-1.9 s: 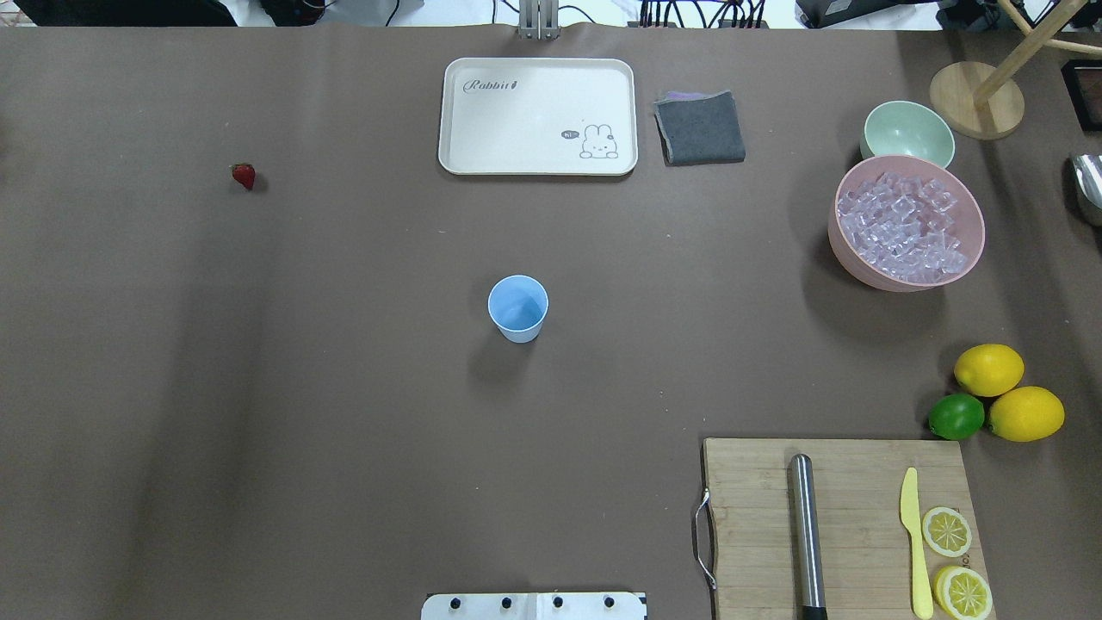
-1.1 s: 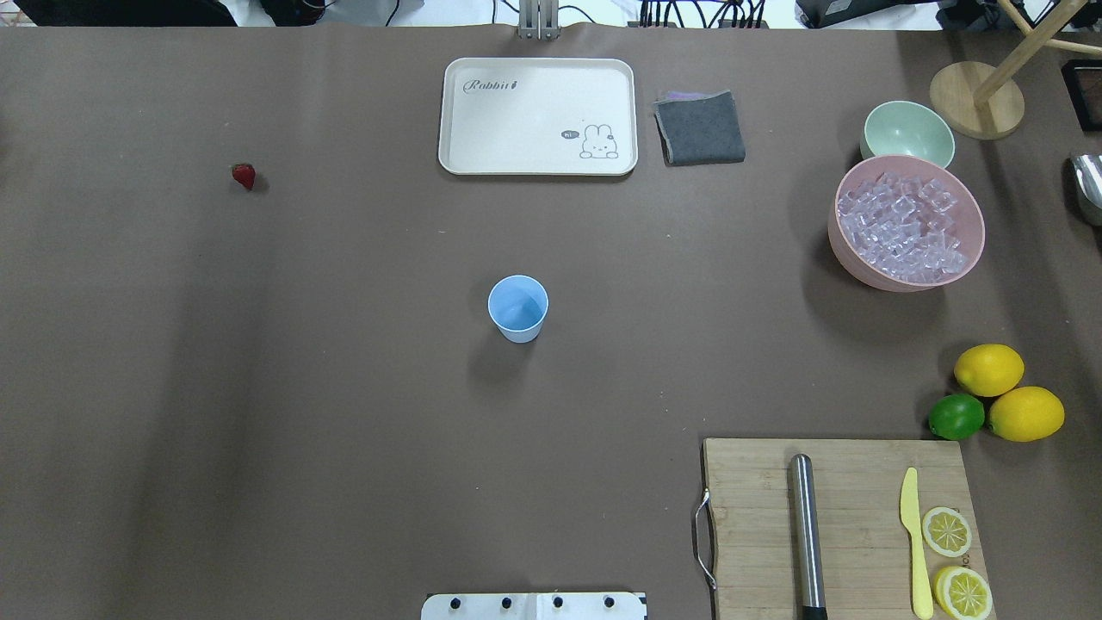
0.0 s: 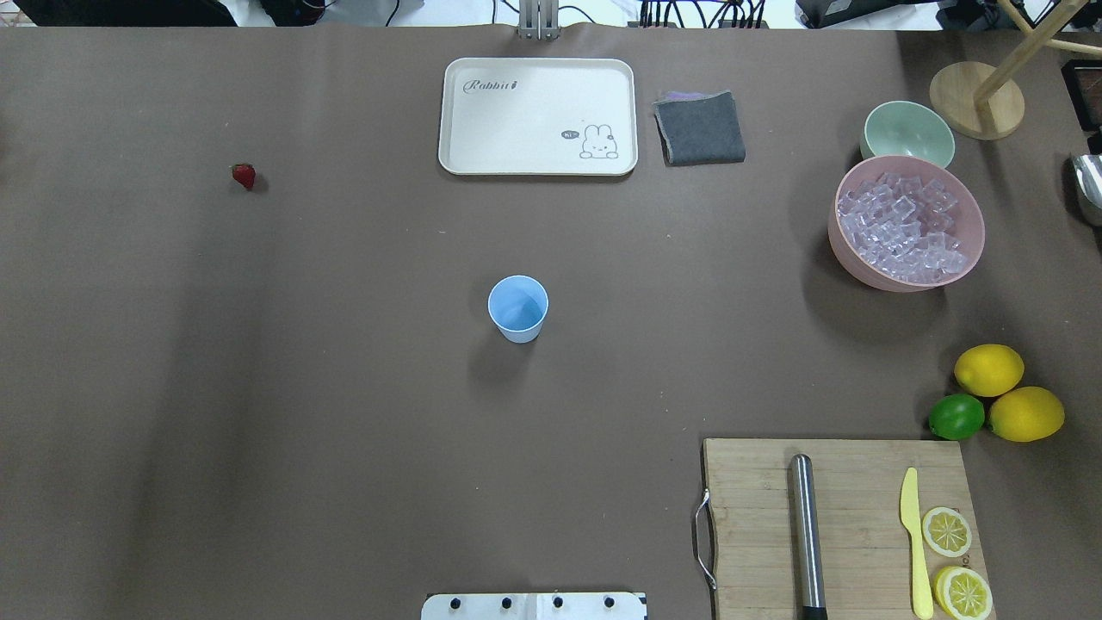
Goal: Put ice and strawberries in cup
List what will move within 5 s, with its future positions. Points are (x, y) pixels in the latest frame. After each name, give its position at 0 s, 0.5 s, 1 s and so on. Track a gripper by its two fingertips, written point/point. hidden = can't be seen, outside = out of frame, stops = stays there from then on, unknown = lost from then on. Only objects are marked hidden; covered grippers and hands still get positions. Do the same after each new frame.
black gripper: outside outside (933, 191)/(1008, 192) (919, 204)/(992, 203) (893, 200)/(961, 198) (882, 201)/(950, 197) (879, 204)/(946, 199) (877, 207)/(943, 202) (877, 210)/(942, 204) (878, 212)/(941, 207) (875, 214)/(934, 210)

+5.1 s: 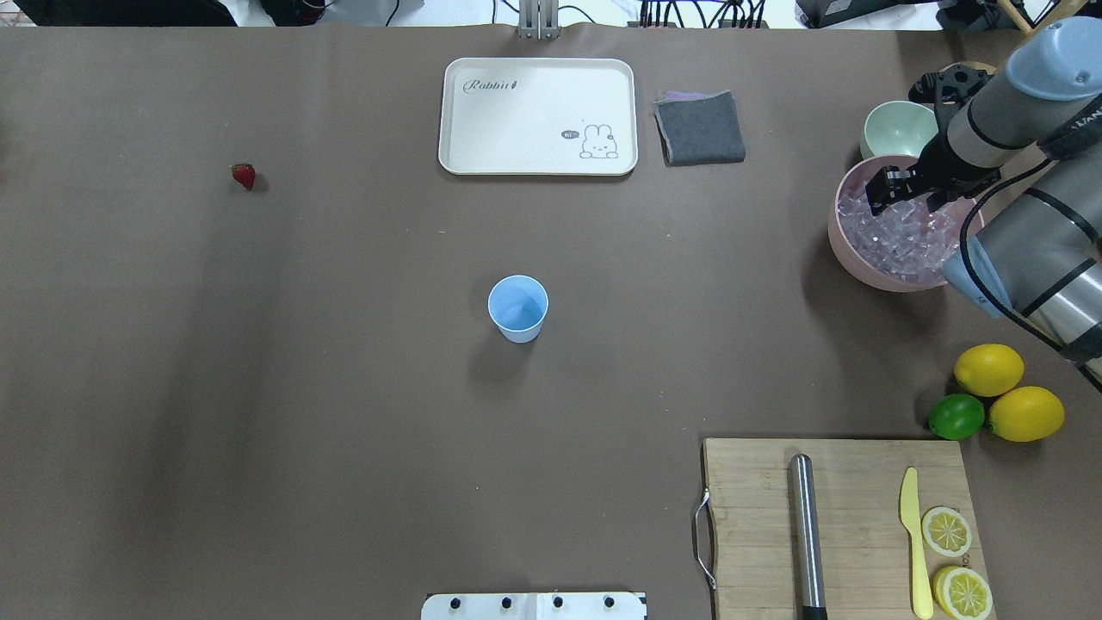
clear ice cube: (902, 207) (902, 210) (901, 207) (909, 187) (865, 189) (793, 200) (689, 222) (611, 252) (556, 270) (524, 276) (519, 280)
black gripper: (875, 214)/(932, 210) (886, 215)/(914, 213) (886, 210)/(912, 209) (893, 190)/(921, 190) (849, 191)/(877, 194) (779, 202)/(806, 206) (673, 223)/(702, 230) (594, 254)/(623, 264) (539, 270)/(569, 280) (509, 275)/(539, 284) (505, 278)/(534, 286)

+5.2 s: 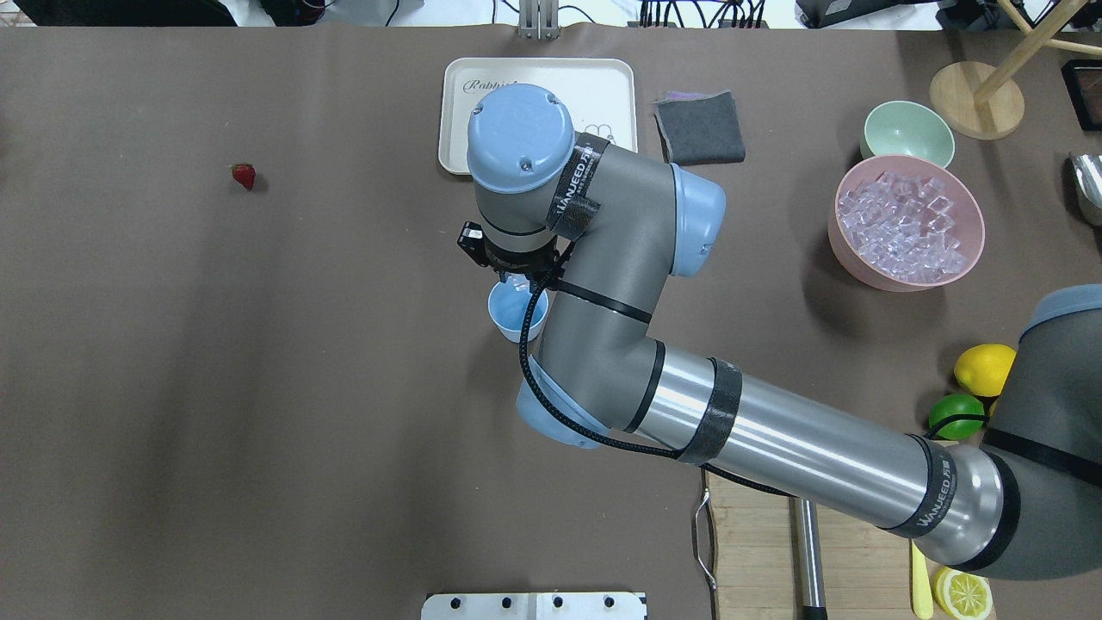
clear ice cube: (517, 282) (514, 298) (512, 314) stops
black gripper: (503, 279)/(532, 288) (504, 270)/(555, 285) (506, 262)/(577, 283) (611, 231)/(683, 249) (764, 205)/(839, 215) (926, 197)/(990, 201) (1054, 198)/(1100, 198) outside outside outside outside

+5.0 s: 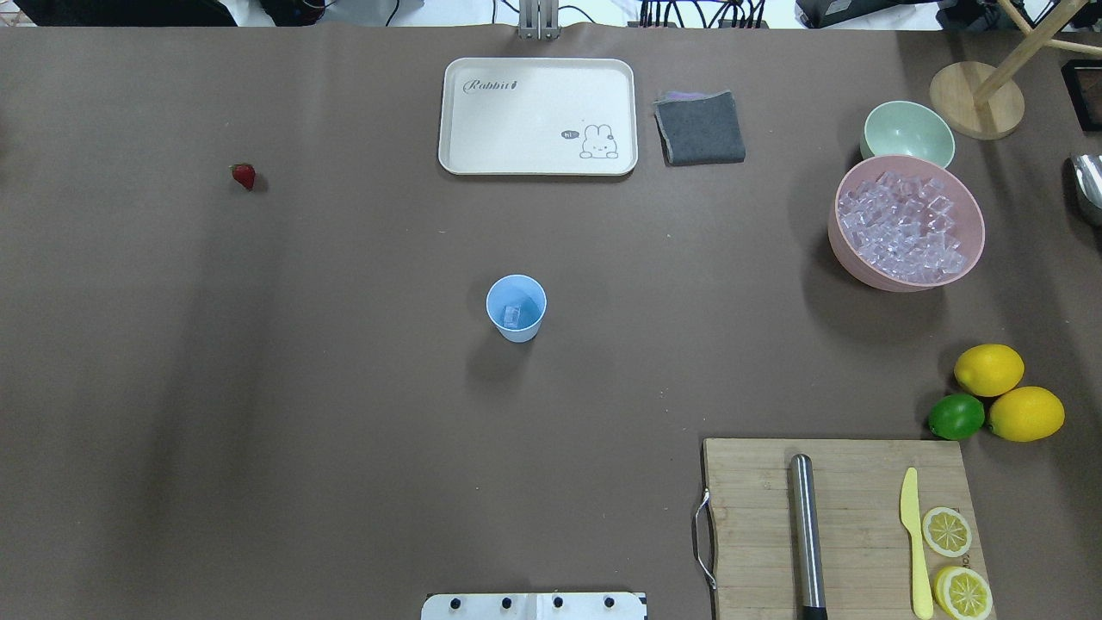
black gripper: outside outside (970, 199)/(1047, 206) (931, 216)/(1003, 220) (895, 232)/(964, 233) (882, 241)/(951, 238) (891, 242)/(958, 236) (899, 242)/(966, 235) (907, 246)/(972, 235) (910, 258)/(974, 238) (908, 251)/(971, 225)

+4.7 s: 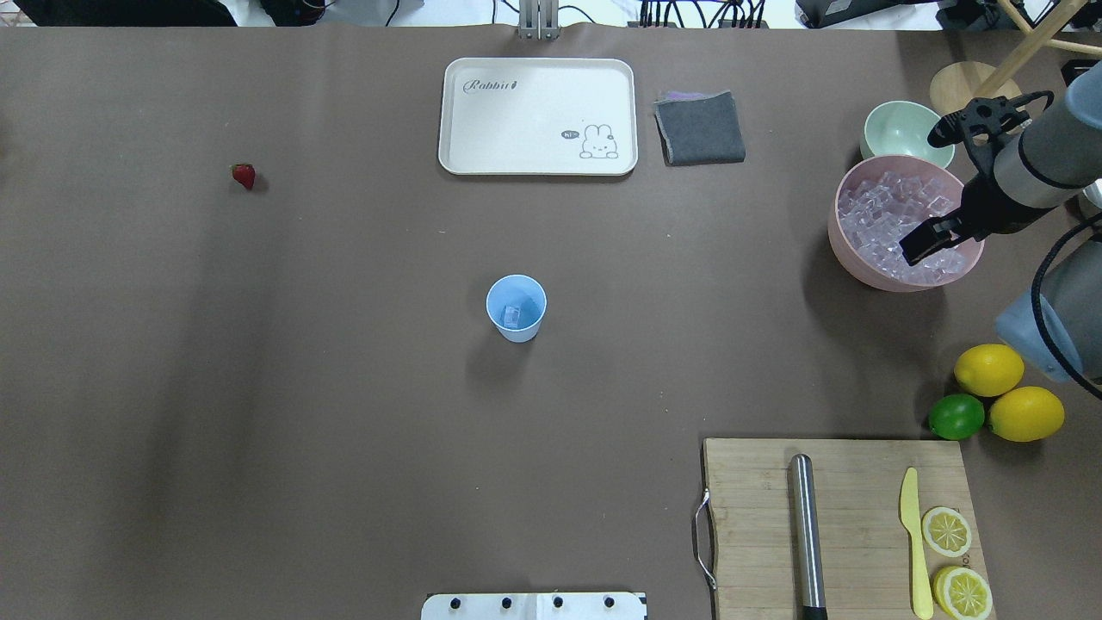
black gripper: (911, 262)/(975, 239) (910, 246)/(971, 217) (926, 234)/(976, 201) (926, 253)/(978, 220) (929, 255)/(978, 225) (929, 257)/(977, 228) (928, 260)/(976, 231) (928, 265)/(974, 238) (930, 267)/(973, 242) (934, 268)/(972, 246) (941, 271)/(969, 252)

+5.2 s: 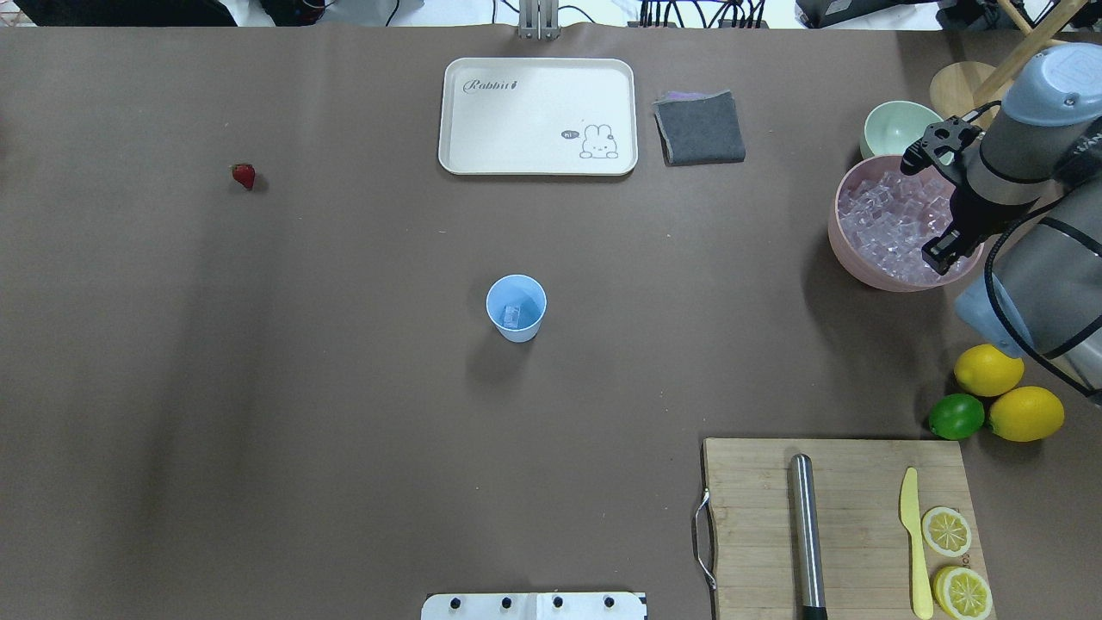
clear ice cube: (956, 263) (957, 265) (953, 258) (935, 235) (828, 251) (697, 283) (620, 301) (567, 297) (542, 289) (523, 284) (520, 282)
black gripper: (944, 272)/(968, 255) (945, 272)/(968, 256) (941, 263)/(963, 248) (922, 238)/(948, 225) (814, 256)/(841, 245) (682, 285)/(710, 284) (604, 304)/(634, 308) (552, 299)/(581, 304) (528, 291)/(558, 298) (507, 284)/(536, 291) (504, 282)/(534, 289)

